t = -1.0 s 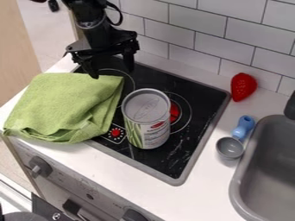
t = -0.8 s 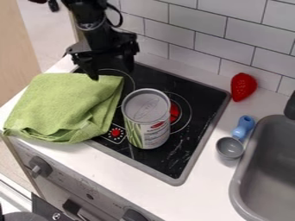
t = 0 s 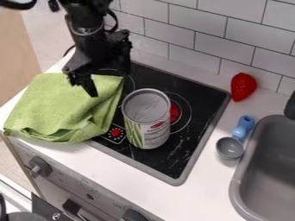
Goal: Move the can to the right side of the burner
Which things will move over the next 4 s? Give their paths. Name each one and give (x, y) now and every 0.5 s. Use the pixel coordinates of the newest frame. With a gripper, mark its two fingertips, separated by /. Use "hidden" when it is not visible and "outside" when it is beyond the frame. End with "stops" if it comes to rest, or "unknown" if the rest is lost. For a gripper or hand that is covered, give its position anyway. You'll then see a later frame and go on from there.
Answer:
green bean can: (147, 119) (147, 119) (147, 119) (159, 117) (171, 115) (182, 113) (189, 108) stops
black robot gripper: (94, 96)/(126, 73) (101, 111)/(119, 83) (106, 117)/(106, 87) (123, 120)/(120, 90) (139, 124)/(134, 93) (153, 125)/(145, 94) (156, 117)/(148, 89) (126, 106)/(132, 79) (97, 96)/(115, 70)

